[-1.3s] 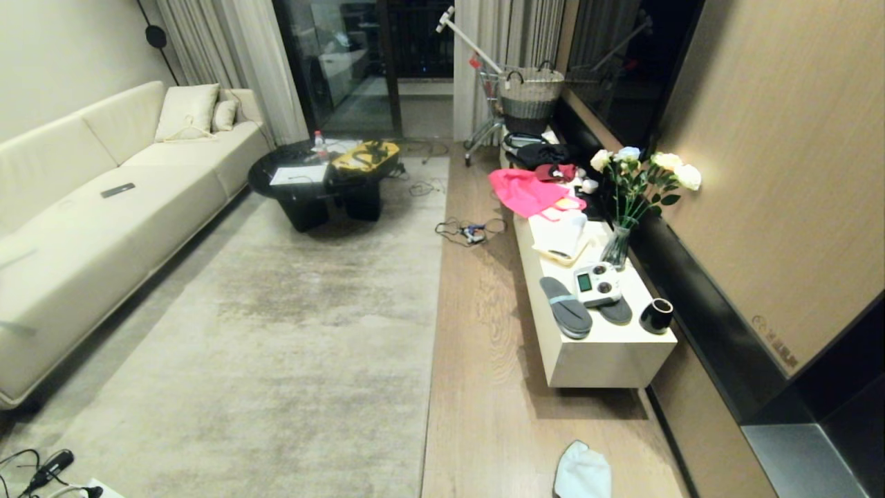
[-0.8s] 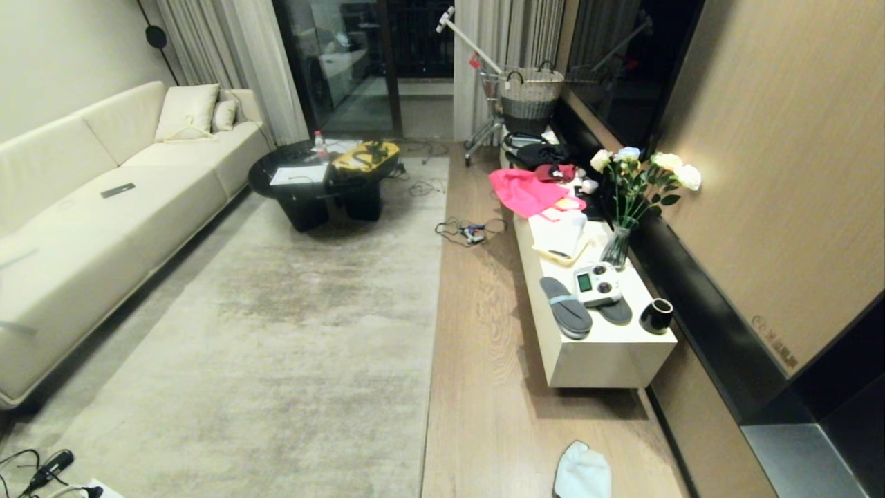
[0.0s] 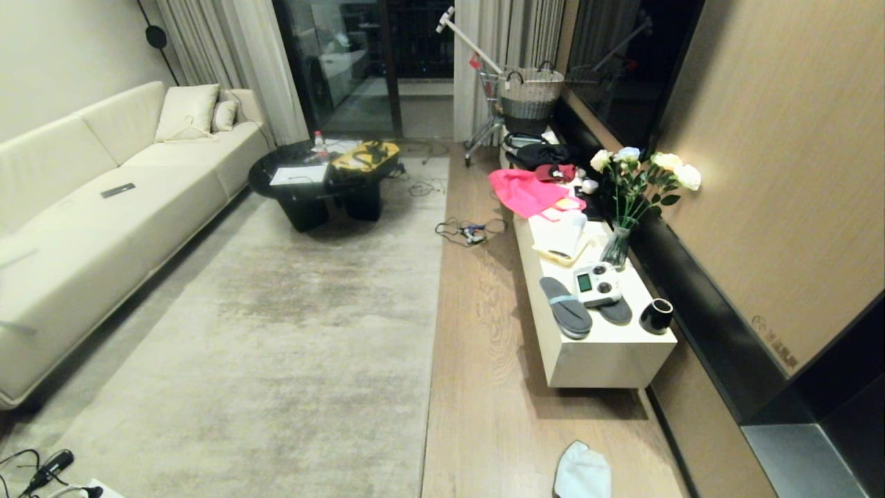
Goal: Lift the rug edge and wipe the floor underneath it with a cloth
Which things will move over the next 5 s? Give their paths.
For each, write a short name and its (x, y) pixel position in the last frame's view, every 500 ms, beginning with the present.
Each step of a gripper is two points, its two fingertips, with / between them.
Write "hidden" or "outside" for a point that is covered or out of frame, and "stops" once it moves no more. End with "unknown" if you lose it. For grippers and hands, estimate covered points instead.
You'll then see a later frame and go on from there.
light blue cloth: (584, 474) (584, 474) (584, 474) (584, 474) (586, 471) (590, 467) (594, 460) (601, 452) (607, 444) (611, 439) (614, 434)

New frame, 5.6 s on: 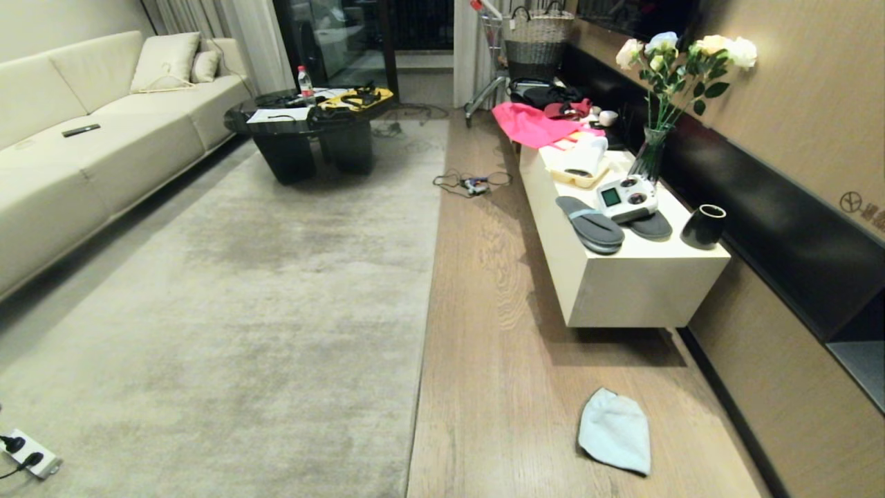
light blue cloth: (614, 432) (614, 429) (615, 420) (616, 407) (618, 387) (623, 367) (628, 347) (637, 329) (646, 312) (657, 293) (674, 276)

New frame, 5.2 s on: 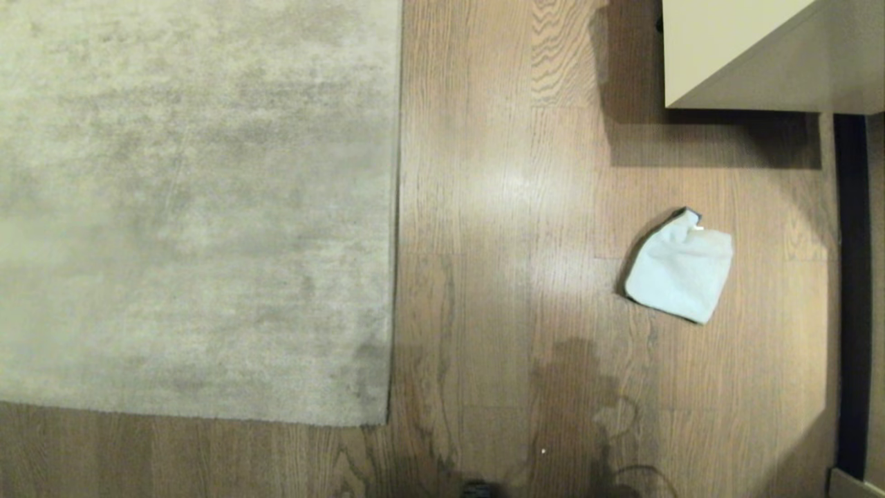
light blue cloth: (680, 270) (701, 252) (730, 233) (745, 223) stops
robot's right gripper: outside outside outside outside outside outside outside outside (860, 362)/(862, 362) (755, 285)/(797, 282) (737, 256)/(798, 258)

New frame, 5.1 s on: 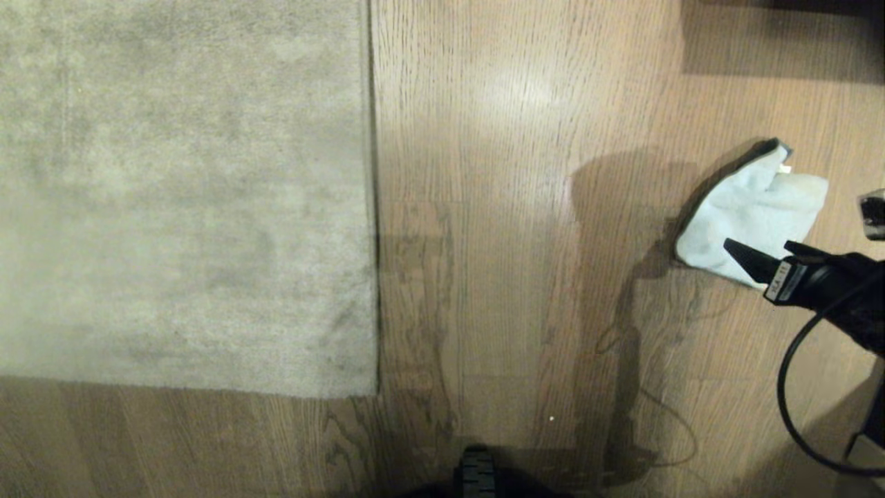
light blue cloth: (751, 220) (752, 220) (754, 221) (755, 221) (751, 222) (748, 227) (773, 289) (810, 353) (840, 399) (854, 421) (867, 444)
robot's right gripper: (731, 240)/(794, 243) (729, 210)/(794, 214) (721, 219)/(785, 224) (735, 217)/(768, 220) (751, 216)/(753, 216) (765, 225)/(767, 225) (788, 296)/(790, 296) (835, 347)/(837, 347) outside outside outside

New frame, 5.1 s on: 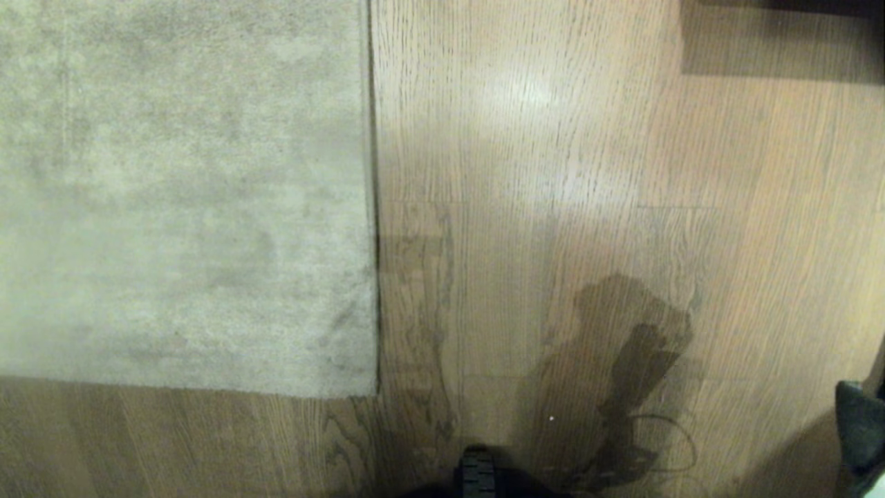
robot's left gripper: outside outside outside outside outside outside outside outside outside outside (199, 495)/(201, 496)

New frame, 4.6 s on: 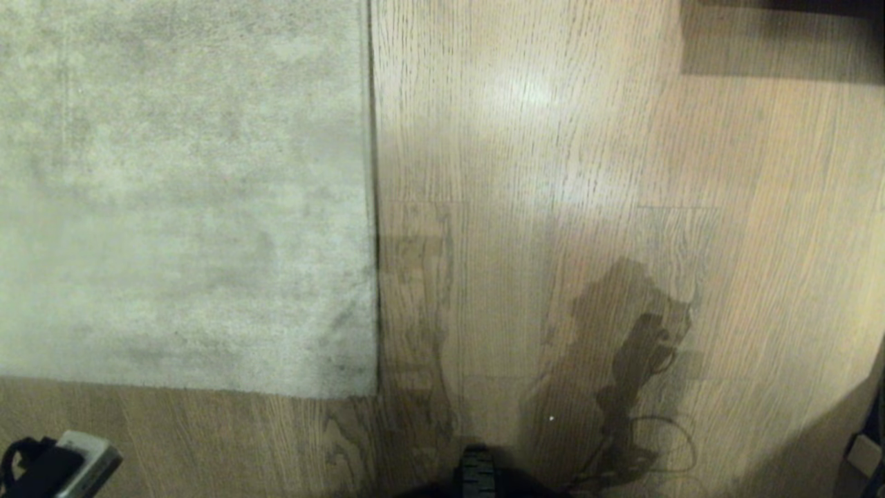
robot's left gripper: outside (206, 487)/(207, 487) (257, 459)/(258, 460) (295, 420)/(310, 427) (321, 367)/(369, 383) (309, 361)/(368, 381) (311, 370)/(368, 387) (319, 358)/(375, 371) (314, 342)/(370, 355) (323, 329)/(382, 342) (307, 322)/(369, 335)

